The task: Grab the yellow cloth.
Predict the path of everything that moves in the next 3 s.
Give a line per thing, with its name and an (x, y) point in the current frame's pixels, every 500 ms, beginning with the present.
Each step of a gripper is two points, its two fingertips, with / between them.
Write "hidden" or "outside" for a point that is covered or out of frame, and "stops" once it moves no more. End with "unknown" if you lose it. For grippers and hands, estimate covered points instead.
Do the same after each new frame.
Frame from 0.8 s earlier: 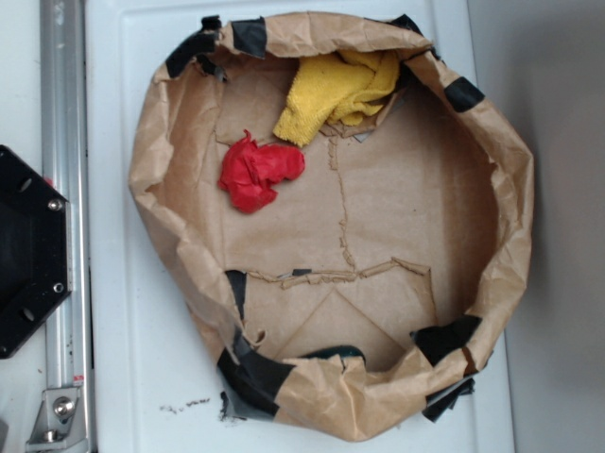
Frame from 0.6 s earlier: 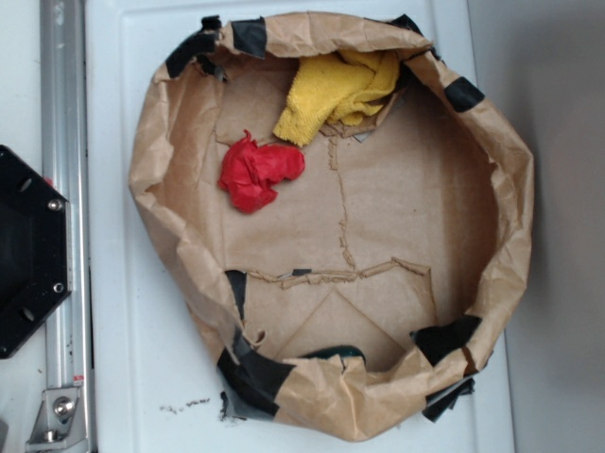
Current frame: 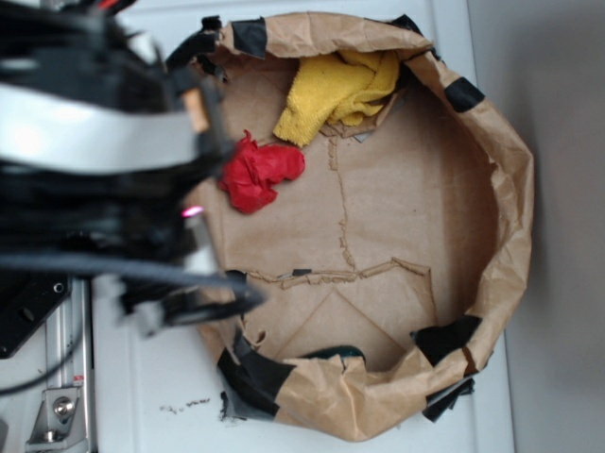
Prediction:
black robot gripper: (200, 118)/(197, 245) (307, 116)/(272, 219) (368, 96)/(320, 179) (362, 58)/(326, 126) (357, 61)/(329, 113) (356, 73)/(338, 109) (355, 85)/(346, 104)

